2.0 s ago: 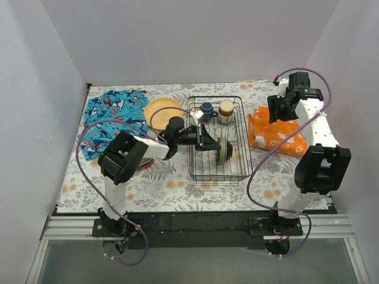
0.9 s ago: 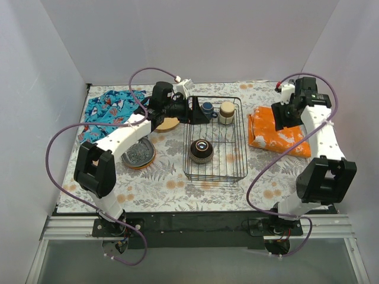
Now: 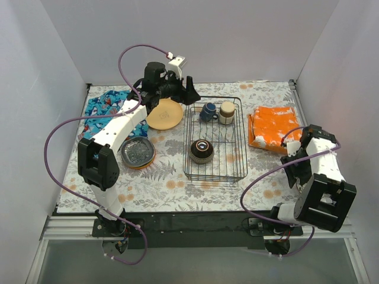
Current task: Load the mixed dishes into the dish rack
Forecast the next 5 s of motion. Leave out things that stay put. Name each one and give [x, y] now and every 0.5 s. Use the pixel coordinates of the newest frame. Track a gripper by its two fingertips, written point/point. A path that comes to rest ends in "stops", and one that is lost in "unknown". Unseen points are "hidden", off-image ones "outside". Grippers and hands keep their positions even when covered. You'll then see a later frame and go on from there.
pink patterned bowl: [309, 183] hidden [312, 166] [274, 126] [233, 129] [219, 148] [218, 160] [219, 164] [225, 164] [232, 163] [232, 163]
robot's left gripper: [189, 93]/[200, 97] [188, 92]/[199, 97] [188, 92]/[200, 97] [186, 93]/[198, 97] [166, 87]/[180, 92] [164, 88]/[178, 93] [164, 91]/[177, 96] [164, 96]/[177, 101] [166, 97]/[179, 101] [169, 96]/[182, 100] [170, 97]/[182, 102]
robot's right gripper: [291, 186]/[301, 184] [296, 190]/[297, 190] [302, 172]/[302, 172] [280, 129]/[280, 129] [239, 127]/[239, 127] [226, 148]/[226, 148] [226, 161]/[226, 161] [224, 164]/[224, 164] [235, 158]/[237, 158] [245, 148]/[248, 146] [232, 140]/[239, 130]

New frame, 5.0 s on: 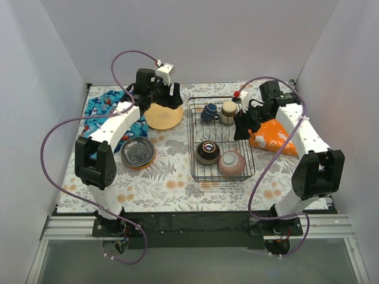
robot's left gripper: [170, 97]/[183, 102] [162, 102]/[175, 108] [161, 102]/[174, 109] [161, 104]/[174, 111] [161, 107]/[174, 114] [162, 108]/[175, 115] [160, 109]/[174, 116] [142, 127]/[153, 132] [117, 145]/[127, 146] [119, 149]/[124, 149] [122, 147]/[123, 147]
robot's right gripper: [234, 139]/[240, 130] [231, 152]/[233, 135] [233, 159]/[231, 142] [230, 165]/[228, 151] [230, 164]/[228, 155] [228, 167]/[226, 158] [232, 168]/[229, 150] [224, 156]/[229, 140] [220, 141]/[228, 127] stops

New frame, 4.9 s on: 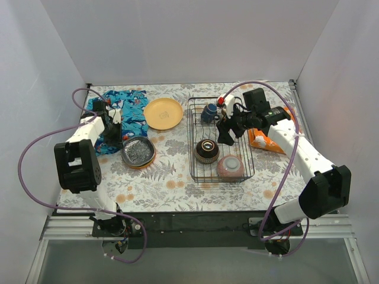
clear glass plate: [138, 150] [136, 144] [140, 147] [143, 146] [144, 145] [145, 143] [156, 134] [198, 119] [232, 114] [246, 121] [241, 124]
robot's left gripper: [121, 147]/[123, 147] [120, 140]/[121, 140] [126, 139]/[127, 139] [128, 140]/[129, 140] [129, 139]/[130, 139] [129, 138]/[131, 138] [126, 128]/[134, 129] [131, 130]/[139, 131] [133, 130]/[140, 131] [135, 131]/[143, 132] [136, 136]/[144, 136]
robot's right gripper: [218, 140]/[227, 127] [216, 140]/[225, 127] [198, 132]/[204, 120] [163, 141]/[169, 136] [154, 137]/[159, 136] [156, 139]/[156, 139] [162, 121]/[162, 121] [208, 102]/[208, 102] [253, 111]/[253, 111] [263, 116]/[263, 116] [259, 115]/[259, 115]

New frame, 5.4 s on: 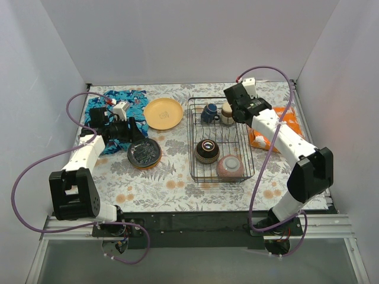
clear glass plate: [144, 152] [144, 152] [144, 152] [145, 152] [146, 151] [148, 142] [150, 132] [152, 129] [175, 110] [209, 103] [228, 117]
robot's left gripper: [138, 136]/[145, 137] [138, 135]/[145, 136] [134, 141]/[142, 142] [130, 145]/[136, 146] [131, 144]/[132, 144] [131, 132]/[132, 133] [136, 119]/[137, 120] [138, 118]/[139, 119] [126, 101]/[135, 104] [155, 123]/[156, 124] [182, 143]/[182, 144]
robot's right gripper: [256, 116]/[256, 116] [245, 118]/[257, 116] [230, 116]/[247, 112] [226, 122]/[241, 117] [223, 122]/[237, 117] [199, 127]/[208, 119] [174, 126]/[178, 120] [168, 121]/[169, 120] [181, 107]/[181, 107] [233, 103]/[233, 103] [243, 112]/[243, 112]

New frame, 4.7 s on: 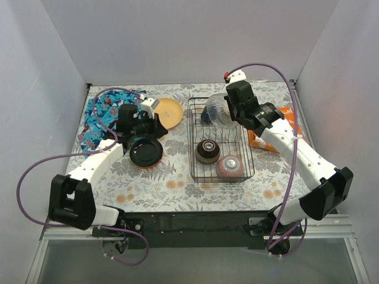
black patterned bowl: [207, 151] [207, 151] [212, 151] [214, 151] stops
pink patterned bowl: [230, 167] [230, 167] [235, 166] [237, 165] [240, 165] stops
wire dish rack: [220, 139] [220, 139] [224, 139] [226, 139] stops
clear glass plate: [222, 111] [231, 120] hidden hidden [235, 107] [235, 109] [235, 111] [235, 116] [235, 117] [235, 114] [237, 111]
robot's left gripper: [167, 131]/[168, 131] [186, 144]/[187, 145] [195, 153]/[195, 153] [197, 156]/[198, 157] [188, 155]/[189, 155] [185, 154]/[186, 155] [183, 158]/[184, 159] [183, 159]/[184, 159] [182, 158]/[183, 158] [186, 149]/[187, 150] [186, 147]/[186, 148]
robot's right gripper: [238, 109]/[238, 109] [244, 111]/[244, 111] [244, 108]/[244, 108] [245, 108]/[245, 108] [243, 108]/[243, 108] [244, 112]/[244, 112] [242, 113]/[242, 113] [239, 116]/[239, 116] [240, 115]/[240, 115] [239, 112]/[239, 112] [246, 111]/[246, 111]

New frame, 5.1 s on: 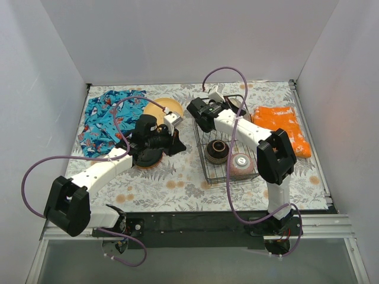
clear glass plate: [237, 111] [237, 118] [239, 124] stops
black plate: [146, 153] [146, 153] [146, 153] [146, 153] [147, 152] [147, 152] [147, 153] [148, 153] [150, 152] [152, 149] [151, 146]
robot's left gripper: [186, 147]/[186, 148] [184, 147]/[185, 148] [177, 136]/[185, 141] [147, 142]/[158, 144] [129, 148]/[139, 149] [130, 151]/[137, 151] [132, 149]/[139, 150] [133, 150]/[139, 150] [133, 152]/[141, 152] [130, 142]/[139, 142] [137, 139]/[144, 142]
robot's right gripper: [246, 111]/[246, 111] [242, 119]/[242, 119] [221, 116]/[234, 110] [203, 120]/[221, 110] [213, 113]/[231, 105] [183, 114]/[194, 105] [158, 150]/[167, 143] [161, 149]/[167, 145] [163, 143]/[163, 143] [162, 136]/[162, 136] [160, 133]/[160, 133]

